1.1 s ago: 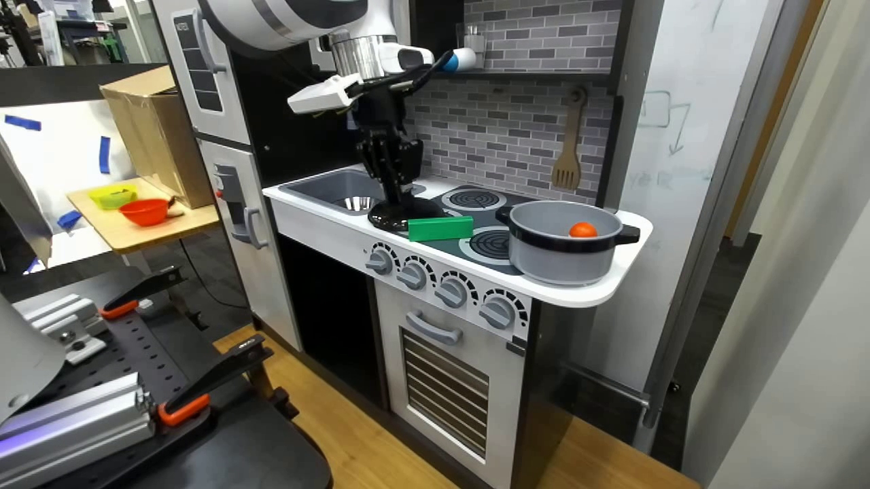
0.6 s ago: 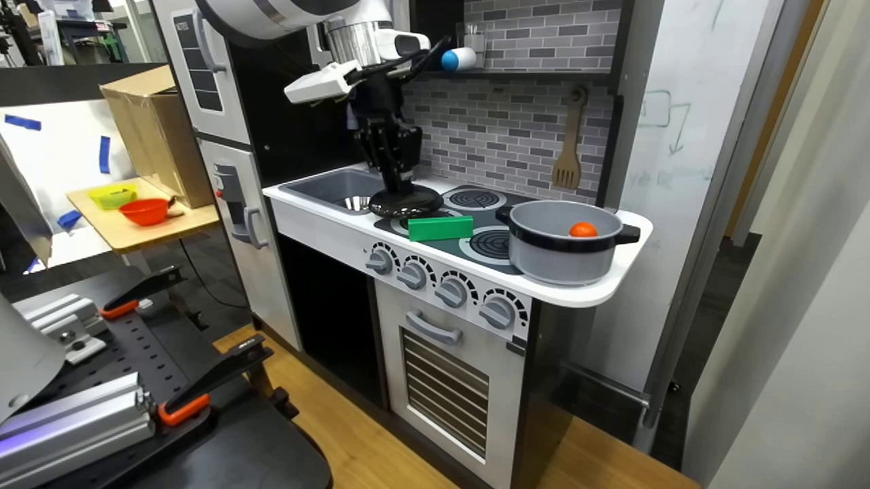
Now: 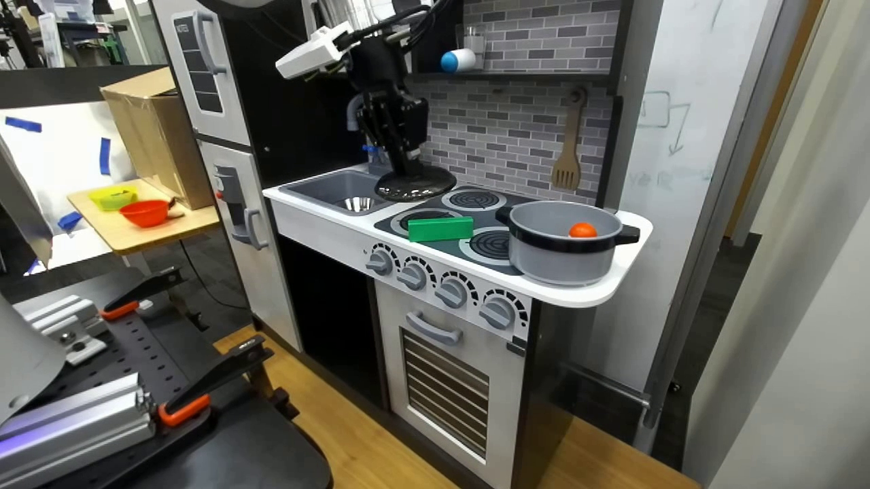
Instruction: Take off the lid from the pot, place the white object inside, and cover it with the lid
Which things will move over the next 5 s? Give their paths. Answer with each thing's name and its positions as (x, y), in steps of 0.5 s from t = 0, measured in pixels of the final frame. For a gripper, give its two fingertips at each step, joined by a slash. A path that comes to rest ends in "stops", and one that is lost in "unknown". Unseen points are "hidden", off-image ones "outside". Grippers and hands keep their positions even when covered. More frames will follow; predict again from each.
black pot lid: (416, 182) (475, 176) (521, 167) (554, 166) (540, 185) (548, 189) (556, 201) (560, 201) stops
black robot gripper: (404, 174)/(416, 168) (460, 166)/(470, 160) (507, 157)/(516, 150) (540, 153)/(548, 148) (526, 173)/(533, 166) (537, 176)/(543, 170) (544, 186)/(550, 179) (548, 187)/(553, 180) (551, 186)/(556, 179) (549, 184)/(555, 177) (492, 174)/(497, 168)

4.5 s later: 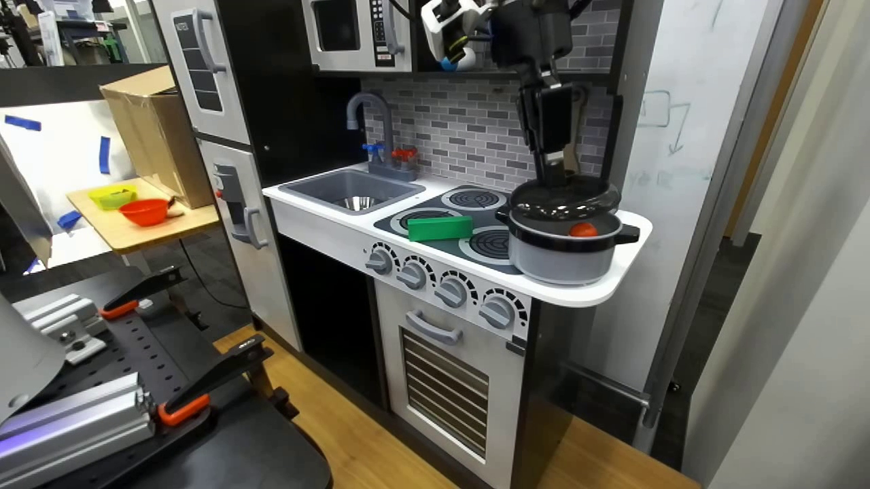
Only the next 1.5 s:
black robot gripper: (553, 185)/(559, 178) (496, 175)/(501, 168) (439, 165)/(444, 159) (386, 156)/(390, 149)

